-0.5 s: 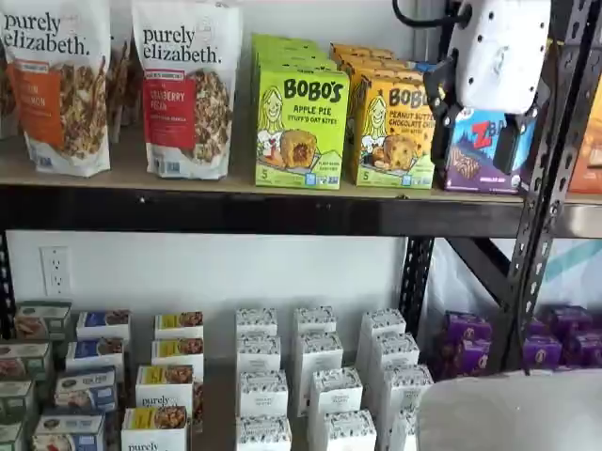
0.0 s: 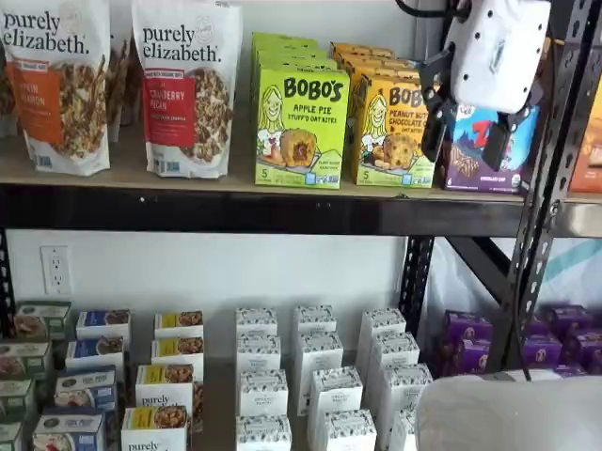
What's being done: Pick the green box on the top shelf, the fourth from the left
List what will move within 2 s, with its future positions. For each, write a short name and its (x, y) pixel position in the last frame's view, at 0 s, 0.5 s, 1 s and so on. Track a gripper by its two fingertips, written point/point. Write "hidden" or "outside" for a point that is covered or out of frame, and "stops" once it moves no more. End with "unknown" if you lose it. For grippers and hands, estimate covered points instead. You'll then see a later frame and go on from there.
white gripper with black fingers: (430, 160)/(493, 169) (413, 149)/(475, 159) (391, 133)/(453, 144) (369, 123)/(429, 133) (345, 112)/(404, 122)

